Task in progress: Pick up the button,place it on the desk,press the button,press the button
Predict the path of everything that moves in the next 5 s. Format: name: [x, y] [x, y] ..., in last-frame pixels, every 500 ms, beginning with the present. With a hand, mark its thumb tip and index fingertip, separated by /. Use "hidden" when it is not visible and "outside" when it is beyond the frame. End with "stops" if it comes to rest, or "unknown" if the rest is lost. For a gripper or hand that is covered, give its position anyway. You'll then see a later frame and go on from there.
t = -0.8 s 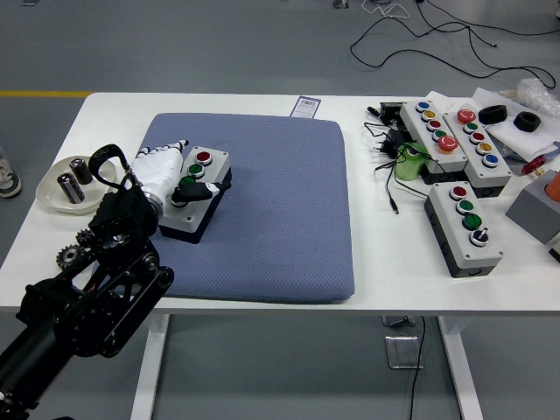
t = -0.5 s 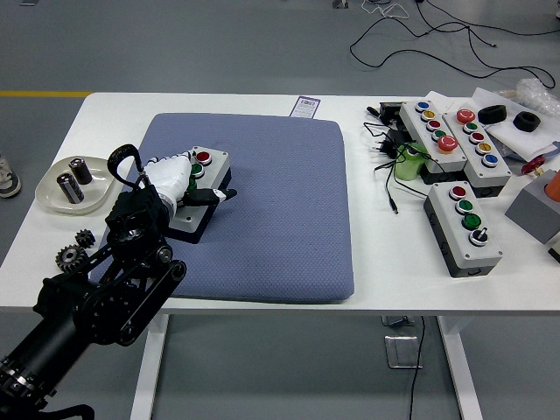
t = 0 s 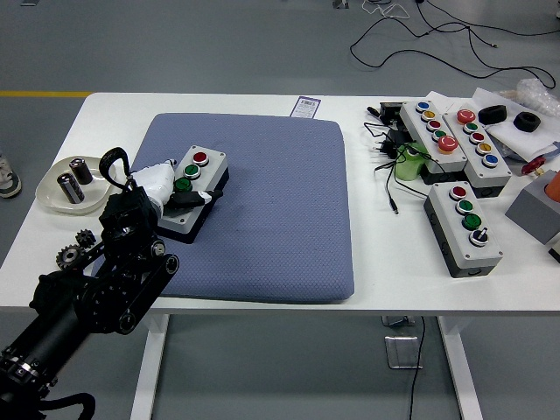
grey push-button box: [193, 193] [195, 193] [195, 192] [196, 191] [205, 193] [215, 197] [229, 209] [244, 226] [250, 233] [254, 229] [256, 221]
white five-fingered robot hand: [220, 193]/[174, 163] [226, 198]/[181, 162] [222, 191]/[179, 161] [221, 188]/[181, 160] [230, 190]/[195, 161] [238, 195]/[212, 164] [250, 215]/[232, 176] [263, 238]/[254, 194] [267, 247]/[264, 201] [264, 241]/[269, 196] [259, 227]/[277, 180]

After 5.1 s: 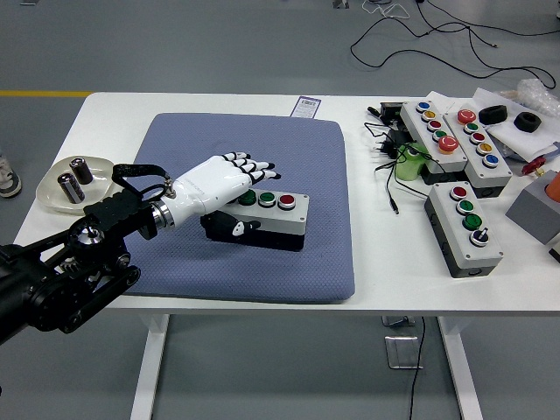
white five-fingered robot hand: [258, 224]/[279, 177] [263, 213]/[283, 156] [276, 212]/[270, 185] [278, 218]/[264, 201] [280, 217]/[267, 200] [296, 221]/[283, 202] [300, 228]/[286, 207] [298, 207]/[285, 187] [258, 129]/[256, 110] [111, 66]/[128, 63] [62, 70]/[83, 70]

